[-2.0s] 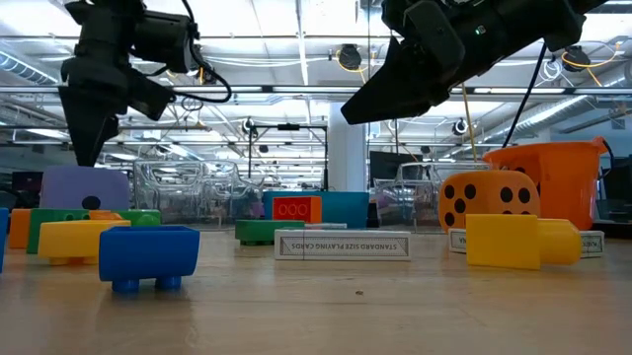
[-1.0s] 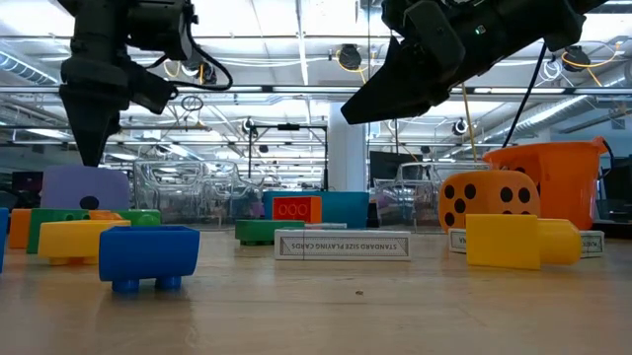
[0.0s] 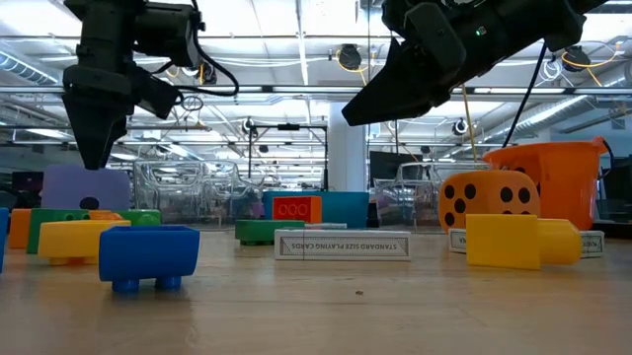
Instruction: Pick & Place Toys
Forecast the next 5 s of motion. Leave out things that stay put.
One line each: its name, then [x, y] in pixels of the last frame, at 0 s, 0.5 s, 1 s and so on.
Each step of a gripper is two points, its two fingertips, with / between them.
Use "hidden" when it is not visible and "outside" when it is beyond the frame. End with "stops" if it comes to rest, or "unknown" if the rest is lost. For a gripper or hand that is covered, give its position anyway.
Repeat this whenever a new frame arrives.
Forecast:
robot's left gripper: [98, 179]/[91, 175] [93, 182]/[84, 175] [90, 184]/[78, 175] [77, 179]/[69, 175] [83, 149]/[83, 149] [87, 151]/[86, 149] [97, 157]/[89, 153] [84, 156]/[71, 150] [88, 157]/[68, 149] [101, 159]/[81, 149] [97, 172]/[74, 165]

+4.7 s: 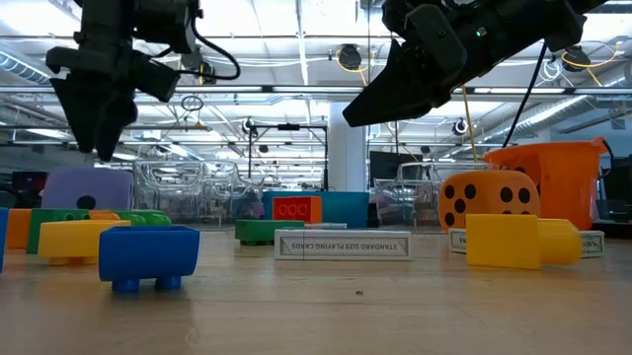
purple foam die: [88, 202] [88, 202] [88, 202] [88, 202] [89, 202] [91, 190] [96, 160] [154, 94] [199, 103] [213, 154] [219, 177]
robot's left gripper: [98, 163]/[77, 154] [102, 172]/[80, 165] [103, 180]/[81, 172] [102, 190]/[81, 179] [107, 190]/[93, 180] [107, 189]/[94, 181] [99, 155]/[87, 142] [163, 63]/[160, 46] [196, 104]/[198, 96] [211, 143]/[212, 138] [214, 165]/[226, 159]

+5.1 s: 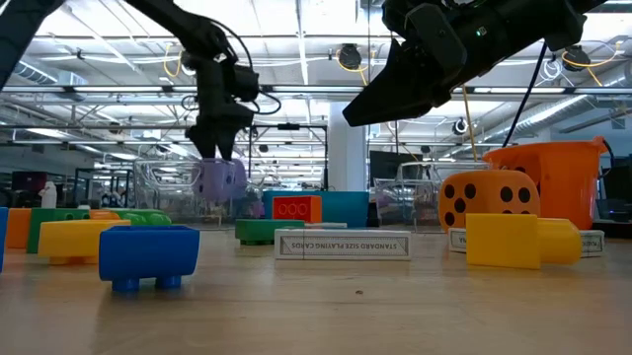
purple foam die: [220, 181] [223, 190] [225, 197] [223, 200] [221, 203] stops
robot's left gripper: [212, 170]/[225, 164] [216, 183]/[232, 181] [214, 183]/[237, 181] [216, 182]/[233, 180] [210, 133]/[222, 120] [218, 55]/[225, 35] [222, 91]/[215, 62] [199, 101]/[184, 71] [170, 82]/[149, 53] [166, 92]/[147, 66] [165, 94]/[147, 68]
robot's right gripper: [341, 115]/[346, 122] [344, 121]/[349, 126] [344, 121]/[349, 127] [344, 121]/[349, 127] [344, 121]/[349, 127] [354, 121]/[359, 132] [352, 111]/[357, 123] [332, 102]/[343, 112] [284, 162]/[303, 161] [286, 195]/[304, 196] [293, 205]/[308, 205]

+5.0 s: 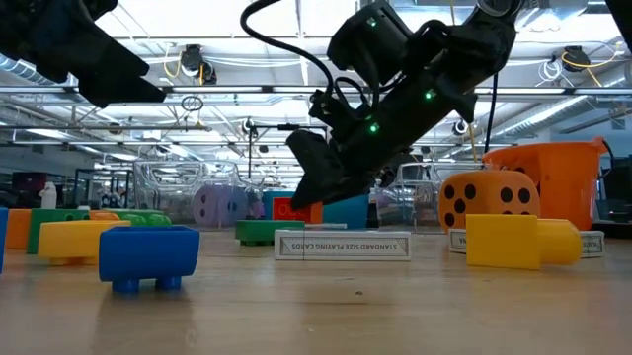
red-orange toy brick: [297, 210] [286, 161] [274, 112] [274, 98] [281, 99] [281, 99] [281, 99] [243, 139] [138, 246] [117, 249] [117, 249]
dark green toy brick: [270, 232] [270, 232] [270, 232] [270, 232] [270, 232] [270, 232] [270, 232] [274, 231] [285, 231] stops
robot's left gripper: [165, 94]/[147, 68] [176, 98]/[169, 73] [201, 102]/[191, 71] [241, 90]/[234, 61] [283, 110]/[277, 73] [278, 114]/[275, 80] [269, 106]/[266, 86] [258, 109]/[255, 95] [252, 107]/[251, 102] [189, 137]/[178, 104] [198, 168]/[173, 143]
robot's right gripper: [292, 205]/[308, 205] [293, 198]/[301, 197] [276, 104]/[281, 101] [277, 96]/[280, 90] [284, 97]/[287, 89] [283, 95]/[286, 87] [282, 92]/[285, 84] [279, 91]/[284, 79] [280, 94]/[286, 82] [261, 106]/[265, 108] [273, 191]/[277, 183]

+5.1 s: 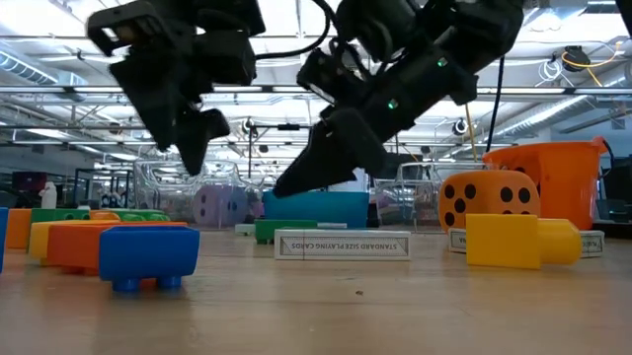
dark green toy brick: [285, 231] [284, 231] [281, 231] [279, 231] [280, 231] [276, 231] [271, 200] [264, 158] [265, 72] [269, 27] [273, 17]
robot's left gripper: [196, 177]/[166, 153] [219, 187]/[185, 164] [227, 176]/[191, 149] [233, 178]/[204, 154] [233, 178]/[204, 154] [235, 176]/[205, 154] [241, 177]/[216, 166] [227, 66]/[217, 87] outside/[204, 9] outside/[228, 37] outside/[244, 18]
robot's right gripper: [271, 195]/[277, 187] [286, 214]/[290, 207] [299, 227]/[299, 223] [292, 220]/[295, 217] [295, 223]/[297, 220] [289, 235]/[291, 232] [280, 197]/[285, 198] [274, 156]/[278, 169] [273, 27]/[267, 48] [283, 14]/[275, 35] outside/[280, 21]

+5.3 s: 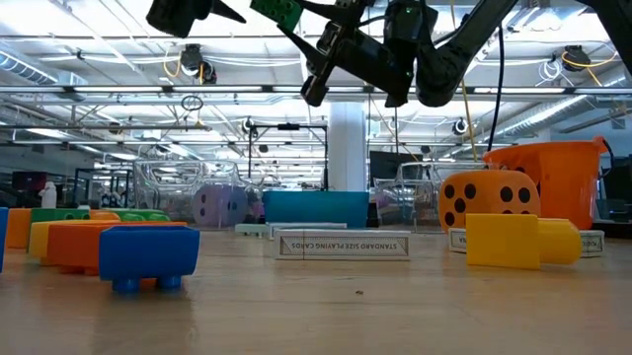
dark green toy brick: [276, 9] [278, 19] [280, 23] [281, 24] [281, 22] [281, 15] [283, 12] [283, 13] [279, 14] [275, 18] [261, 33]
robot's left gripper: outside/[247, 24] [273, 8]/[253, 46] [274, 10]/[255, 47] [273, 9]/[254, 46] [278, 6]/[261, 42] outside/[265, 22] outside/[276, 22] outside [280, 23]/[270, 0] [276, 14]/[270, 5] [259, 55]/[256, 50]
robot's right gripper: outside/[281, 20] [291, 0]/[281, 22] [292, 6]/[283, 27] [293, 10]/[284, 31] [294, 8]/[285, 30] [295, 2]/[285, 23] outside/[287, 18] [292, 10]/[281, 31] [293, 4]/[281, 26] [295, 1]/[279, 30] [310, 12]/[293, 41]

